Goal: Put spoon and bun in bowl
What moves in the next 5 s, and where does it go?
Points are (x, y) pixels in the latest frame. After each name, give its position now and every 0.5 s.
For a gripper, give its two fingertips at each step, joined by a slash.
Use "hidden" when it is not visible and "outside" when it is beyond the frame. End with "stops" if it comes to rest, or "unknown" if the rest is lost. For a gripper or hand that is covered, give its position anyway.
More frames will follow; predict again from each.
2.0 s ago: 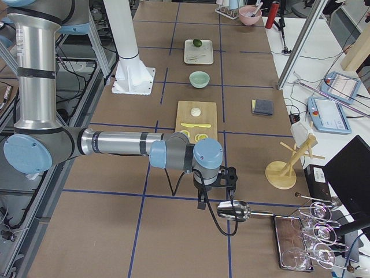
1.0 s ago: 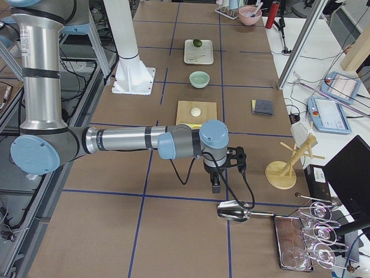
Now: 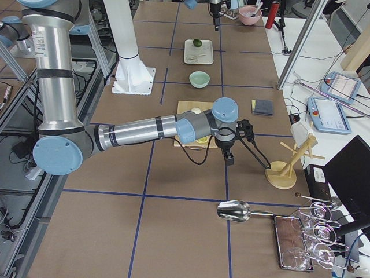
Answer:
white spoon: (196, 57) (196, 57) (196, 57) (196, 57) (196, 57) (197, 55) (199, 53) (200, 50) (205, 48) (207, 51) (208, 54)
robot's left gripper: (213, 27)/(215, 32) (206, 40)/(209, 46) (201, 50)/(204, 56) (199, 52)/(202, 58) (197, 54)/(200, 59) (198, 56)/(199, 59) (198, 55)/(199, 56) (202, 49)/(203, 50) (208, 49)/(209, 50) (211, 51)/(212, 52) (211, 52)/(213, 53)
robot's right gripper: (222, 144)/(227, 162) (227, 134)/(229, 152) (231, 123)/(232, 140) (229, 116)/(230, 132) (229, 113)/(229, 129) (229, 111)/(230, 127) (227, 109)/(227, 124) (214, 103)/(214, 116) (201, 101)/(200, 112) (196, 105)/(195, 116) (194, 109)/(193, 117)

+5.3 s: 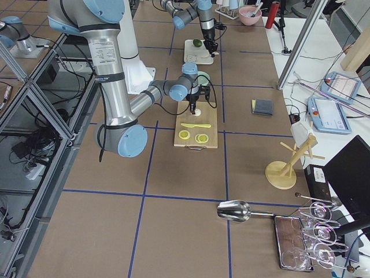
white round bun: (196, 112) (199, 108) (202, 105) (202, 103) (203, 100) (205, 87) (204, 76) (204, 66) (202, 71) (200, 77) (198, 82)
white spoon: (208, 56) (208, 62) (208, 67) hidden hidden (205, 77) stops
robot's left gripper: (211, 58)/(212, 58) (211, 66)/(212, 66) (208, 71)/(210, 71) (205, 72)/(207, 73) (203, 66)/(208, 69) (207, 50)/(210, 55) (218, 31)/(220, 39) (229, 14)/(229, 22) (236, 3)/(234, 11) outside/(234, 8) outside
robot's right gripper: (194, 111)/(193, 114) (197, 108)/(196, 110) (199, 104)/(199, 105) (200, 102)/(200, 103) (200, 101)/(200, 102) (202, 87)/(202, 88) (202, 70)/(202, 72) (201, 66)/(201, 67) (200, 67)/(199, 70) (200, 62)/(199, 72) (200, 61)/(200, 72)

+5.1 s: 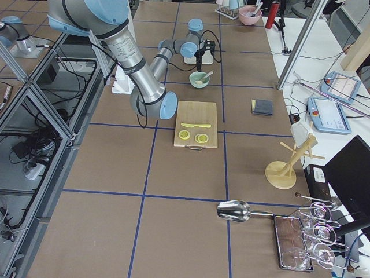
robot's right gripper: (200, 61)/(200, 71) (204, 61)/(204, 72) (210, 74)/(211, 85) (216, 102)/(220, 115) (208, 146)/(212, 164) (210, 163)/(214, 182) (213, 169)/(217, 189) (215, 170)/(218, 190) (214, 171)/(217, 192) stops

